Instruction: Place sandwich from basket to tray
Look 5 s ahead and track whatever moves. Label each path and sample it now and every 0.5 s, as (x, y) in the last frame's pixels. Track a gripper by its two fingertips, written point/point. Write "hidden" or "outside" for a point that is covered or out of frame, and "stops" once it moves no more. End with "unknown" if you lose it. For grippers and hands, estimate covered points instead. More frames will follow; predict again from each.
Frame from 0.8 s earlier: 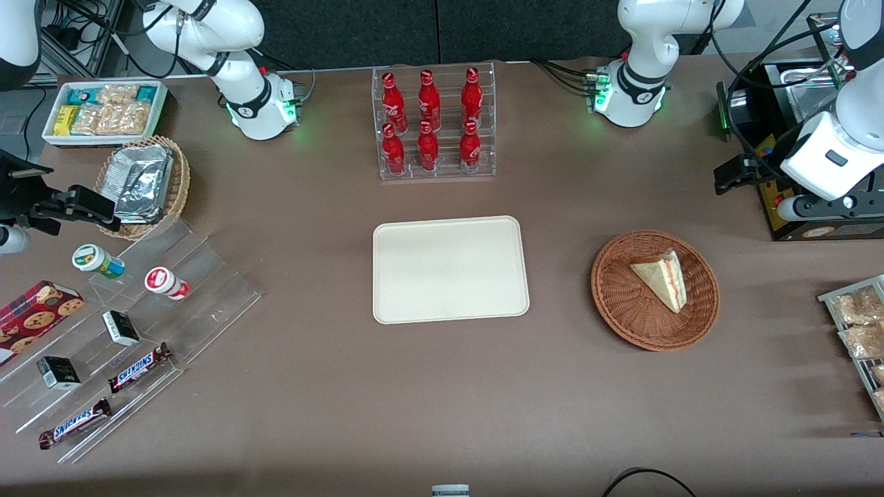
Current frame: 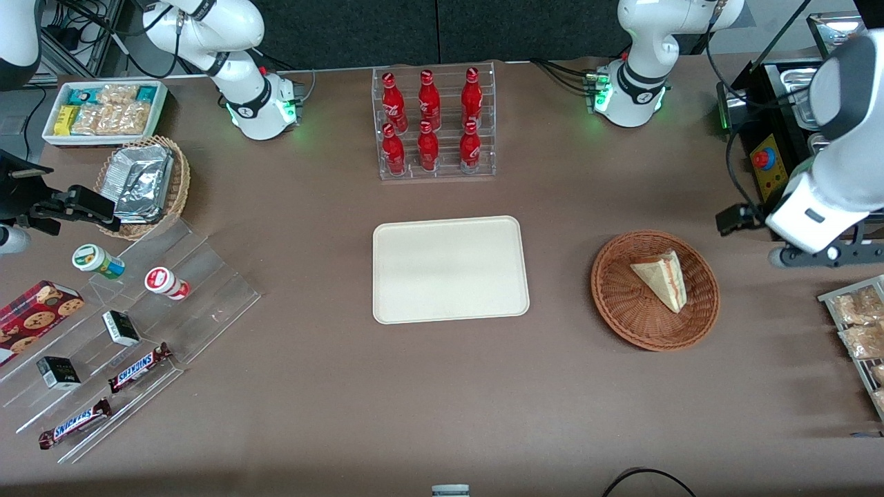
triangular sandwich: (663, 279) (663, 279) (663, 279) (663, 279) (663, 279) (663, 279) (664, 282) (656, 283) (618, 280) (558, 280) (498, 279)
gripper: (724, 231)/(779, 227) (716, 261)/(764, 253) (689, 269)/(728, 253) (673, 272)/(706, 253) (660, 279)/(691, 259) (654, 278)/(684, 259) (656, 274)/(671, 264) (660, 270)/(666, 266) (615, 259)/(621, 258) (545, 260)/(551, 259) (488, 263)/(494, 263)

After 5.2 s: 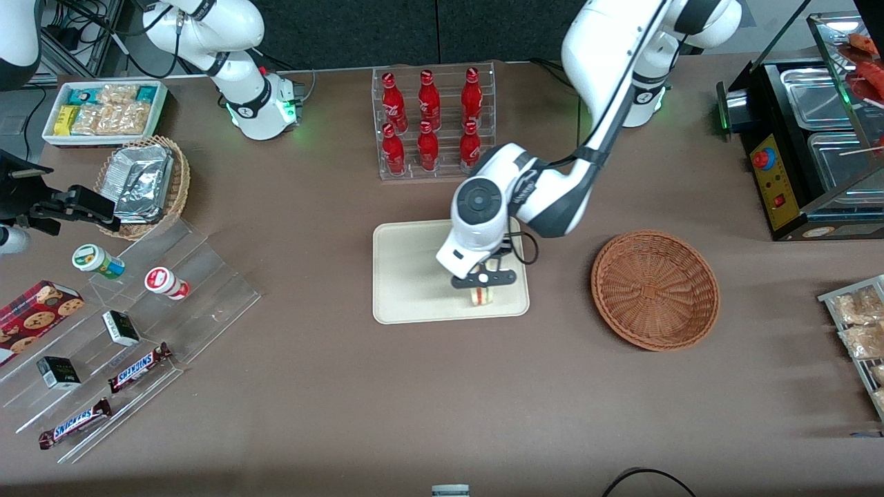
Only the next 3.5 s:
triangular sandwich: (479, 279) (462, 272) (449, 268) stops
gripper: (477, 260)/(483, 260) (453, 252)/(459, 252) (447, 252)/(453, 252) (443, 254)/(449, 254) (428, 254)/(458, 254) (438, 251)/(478, 247) (518, 273)/(563, 270) (600, 274)/(646, 274)

